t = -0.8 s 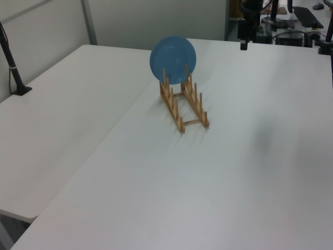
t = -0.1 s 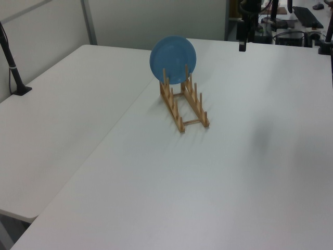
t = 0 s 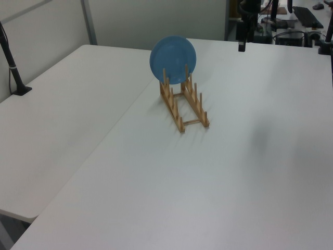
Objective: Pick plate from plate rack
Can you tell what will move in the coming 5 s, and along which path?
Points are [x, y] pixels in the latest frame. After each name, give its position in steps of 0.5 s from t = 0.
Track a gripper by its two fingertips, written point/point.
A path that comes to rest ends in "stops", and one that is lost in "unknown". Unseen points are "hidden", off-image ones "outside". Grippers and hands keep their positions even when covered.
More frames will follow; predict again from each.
blue plate: [173, 60] [173, 60] [173, 60] [173, 60] [173, 60] [173, 60] [173, 59] [174, 58] [173, 52] [172, 38] [173, 14]
gripper: [250, 42]/[242, 51] [228, 36]/[219, 45] [205, 9]/[199, 25] [188, 16]/[185, 34] [180, 24]/[179, 39] [180, 29]/[179, 42] [178, 32]/[178, 39] [178, 35]/[178, 36] [178, 29]/[178, 31] [177, 15]/[177, 17] outside

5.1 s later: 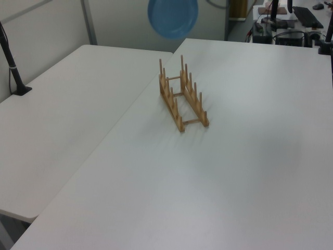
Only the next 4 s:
blue plate: [173, 11] [187, 21] [213, 47] [232, 70] [243, 88] [246, 93] stops
gripper: outside [200, 2]/[200, 3] [225, 35]/[224, 35] [241, 60]/[240, 60] [250, 74]/[250, 74] [252, 83]/[252, 83] [255, 72]/[253, 75] [253, 49]/[247, 57] [248, 36]/[244, 44]

